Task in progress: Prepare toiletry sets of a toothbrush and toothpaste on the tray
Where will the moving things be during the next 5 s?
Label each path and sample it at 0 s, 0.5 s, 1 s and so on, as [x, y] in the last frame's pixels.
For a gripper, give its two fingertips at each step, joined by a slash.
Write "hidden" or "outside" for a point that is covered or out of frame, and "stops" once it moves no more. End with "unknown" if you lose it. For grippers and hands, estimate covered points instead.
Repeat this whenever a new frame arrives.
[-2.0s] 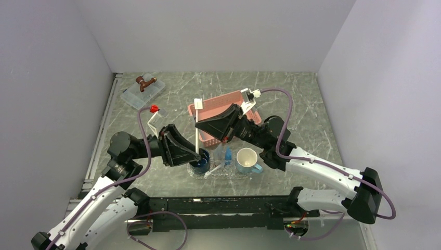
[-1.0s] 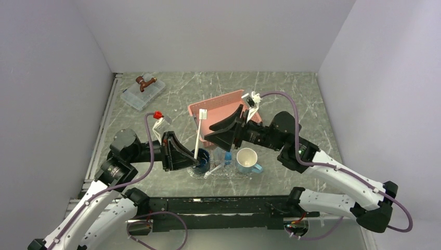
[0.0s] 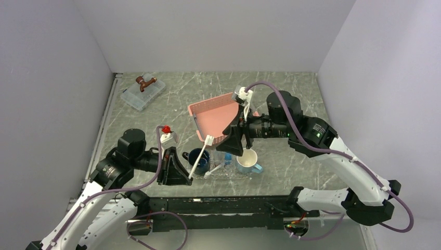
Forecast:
white toothbrush: [199, 157] [200, 164] [201, 165] [202, 166] [208, 164] [225, 161] [233, 160] [233, 159] [234, 161] stops
robot's left gripper: [192, 180]/[192, 182] [191, 187]/[191, 189] [192, 188]/[192, 191] [193, 185]/[192, 192] [193, 176]/[194, 192] [188, 163]/[196, 178] [186, 158]/[196, 173] stops
robot's right gripper: [217, 147]/[223, 133] [210, 153]/[213, 140] [209, 157]/[209, 152] [209, 156]/[209, 153] [213, 156]/[214, 154] [230, 154]/[232, 151] [235, 155]/[238, 152] [232, 156]/[235, 153] [232, 160]/[234, 157] stops

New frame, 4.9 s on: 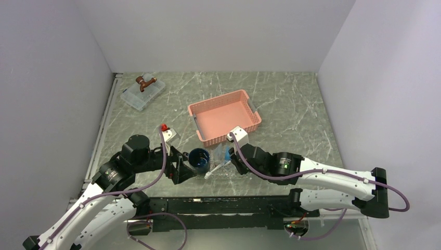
robot's left gripper: [187, 159]/[197, 173] [187, 159]/[197, 173] [187, 159]/[197, 173] [187, 159]/[197, 173] [187, 159]/[197, 173] [187, 159]/[197, 172] [187, 159]/[197, 172] [187, 158]/[197, 172] [178, 149]/[192, 161] [159, 136]/[179, 143] [146, 126]/[169, 129]
robot's right gripper: [232, 160]/[235, 157] [231, 161]/[234, 159] [231, 162]/[234, 160] [231, 164]/[234, 162] [232, 166]/[235, 164] [231, 167]/[235, 164] [230, 168]/[235, 165] [231, 165]/[238, 160] [237, 148]/[251, 142] [253, 126]/[270, 123] [269, 116]/[286, 118]

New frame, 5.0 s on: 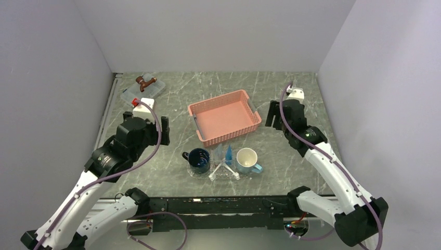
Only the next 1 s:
robot's left gripper: [145, 125]/[169, 128] [138, 121]/[161, 121] [136, 124]/[159, 122]

